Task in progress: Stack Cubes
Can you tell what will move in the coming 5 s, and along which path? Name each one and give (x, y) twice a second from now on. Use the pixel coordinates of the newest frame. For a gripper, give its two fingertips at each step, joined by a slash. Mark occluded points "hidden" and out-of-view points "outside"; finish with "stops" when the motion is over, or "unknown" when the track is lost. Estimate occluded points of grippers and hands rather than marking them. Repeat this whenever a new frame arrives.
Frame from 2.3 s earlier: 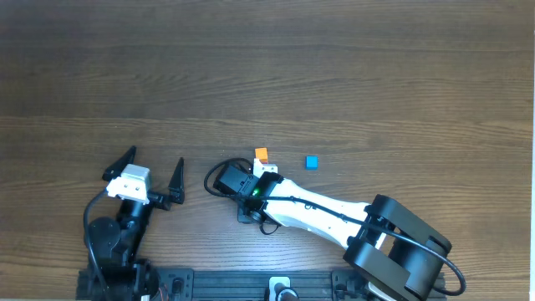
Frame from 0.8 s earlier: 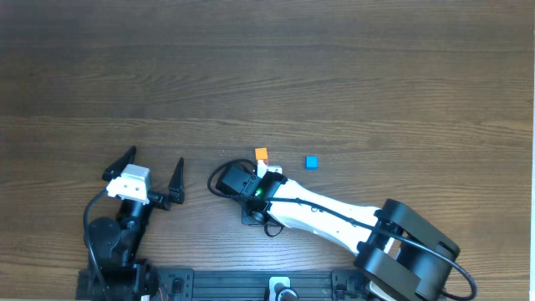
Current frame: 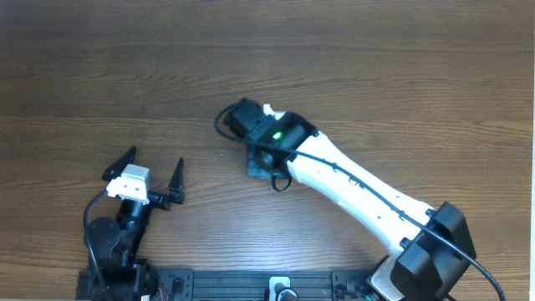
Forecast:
robot's right gripper: (268, 166)/(274, 166) (276, 154)/(282, 154) (267, 149)/(273, 149) (260, 151)/(267, 150) stops

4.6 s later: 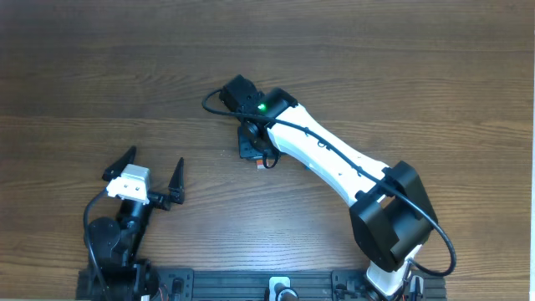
robot's right gripper: (258, 152)/(264, 151) (258, 151)/(264, 151) (252, 153)/(270, 151) (242, 155)/(281, 151) (264, 119)/(306, 115) (295, 129)/(335, 124) (300, 161)/(337, 160) (297, 163)/(324, 162) (305, 162)/(317, 162) (309, 162)/(313, 162) (313, 156)/(318, 156)

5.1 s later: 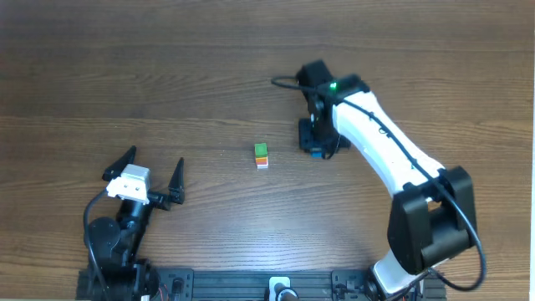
blue cube: (316, 150) hidden hidden hidden hidden hidden hidden (259, 146) stops
robot's right gripper: (314, 149)/(318, 149) (280, 142)/(285, 141) (264, 153)/(269, 152) (256, 150)/(261, 149) (256, 148)/(261, 147) (257, 147)/(262, 146) (257, 146)/(262, 145) (253, 146)/(266, 144) (240, 148)/(280, 141) (285, 93)/(326, 93) (353, 88)/(399, 86)

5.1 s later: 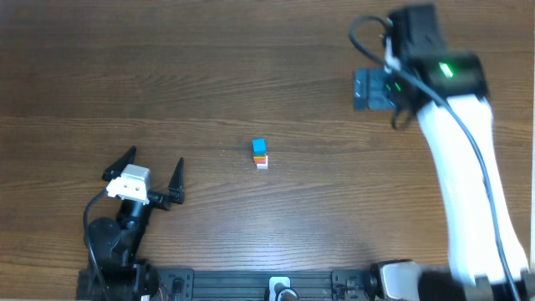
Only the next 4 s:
robot's right gripper: (363, 94)/(413, 93) (380, 141)/(433, 143) (377, 156)/(430, 153) (373, 150)/(424, 147) (364, 152)/(410, 150) (360, 156)/(404, 154) stops

